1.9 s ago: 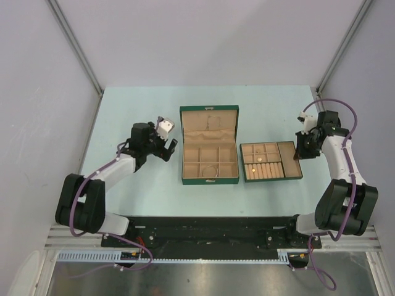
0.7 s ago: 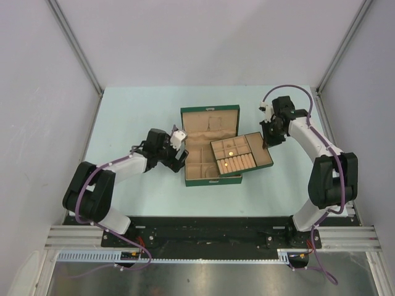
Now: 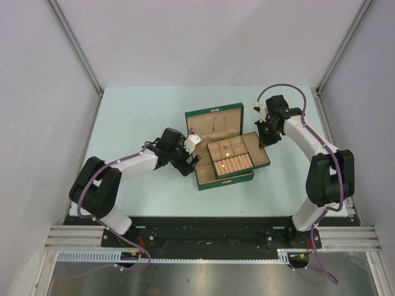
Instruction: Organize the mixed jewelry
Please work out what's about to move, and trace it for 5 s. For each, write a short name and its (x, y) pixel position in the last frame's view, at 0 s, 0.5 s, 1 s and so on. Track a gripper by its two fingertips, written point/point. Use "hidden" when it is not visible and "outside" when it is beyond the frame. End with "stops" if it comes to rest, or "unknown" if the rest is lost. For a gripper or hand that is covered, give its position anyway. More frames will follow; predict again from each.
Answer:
compartment tray with ring rolls: (238, 155) (232, 158) (228, 157) (224, 159) (222, 159) (222, 160) (224, 159) (223, 160) stops
robot's left gripper: (181, 156)/(193, 170) (181, 153)/(194, 167) (178, 147)/(192, 161) (175, 144)/(189, 157) stops
robot's right gripper: (261, 147)/(261, 147) (254, 148)/(254, 148) (250, 148)/(250, 148) (246, 149)/(246, 149) (245, 150)/(245, 150) (246, 151)/(246, 151) (247, 152)/(247, 152) (245, 152)/(245, 152) (245, 153)/(245, 153) (245, 153)/(246, 153) (243, 153)/(251, 151)

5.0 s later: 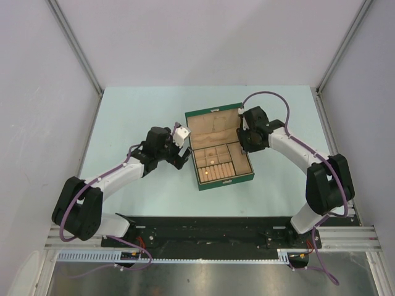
green hinged jewelry box: (219, 147) (219, 147) (219, 147) (219, 147) (220, 149) (221, 152) (222, 158) (223, 163) stops
robot's left gripper: (173, 145)/(187, 158) (176, 140)/(190, 154) (182, 129)/(196, 142) (189, 117)/(202, 131) (192, 120)/(203, 135) (189, 125)/(199, 142) (191, 131)/(200, 148) (194, 136)/(203, 154) (204, 140)/(214, 158) (215, 150)/(224, 168) (218, 151)/(227, 170)
robot's right gripper: (243, 152)/(252, 150) (251, 143)/(267, 141) (255, 140)/(273, 139) (256, 141)/(273, 141) (257, 142)/(274, 142) (258, 142)/(276, 142) (263, 140)/(281, 141) (272, 136)/(290, 138) (274, 135)/(292, 137) (278, 133)/(296, 136) (279, 134)/(296, 137)

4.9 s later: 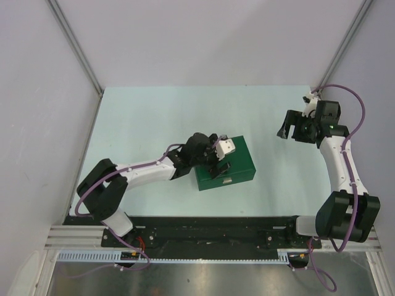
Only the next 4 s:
green hinged jewelry box: (223, 163) (223, 163) (223, 163) (223, 162) (221, 155) (218, 151) stops
robot's left gripper: (218, 151)/(227, 170) (218, 151)/(227, 170) (207, 161)/(214, 181) (203, 161)/(210, 181) (201, 154)/(209, 173) (190, 147)/(199, 165) (187, 140)/(199, 159) (161, 118)/(180, 130) (132, 100)/(155, 105)
robot's right gripper: (279, 134)/(296, 137) (279, 134)/(297, 137) (279, 136)/(296, 139) (278, 136)/(295, 139) (276, 136)/(294, 139) (276, 138)/(293, 141) (276, 138)/(293, 141) (281, 124)/(301, 125) (288, 104)/(310, 105)

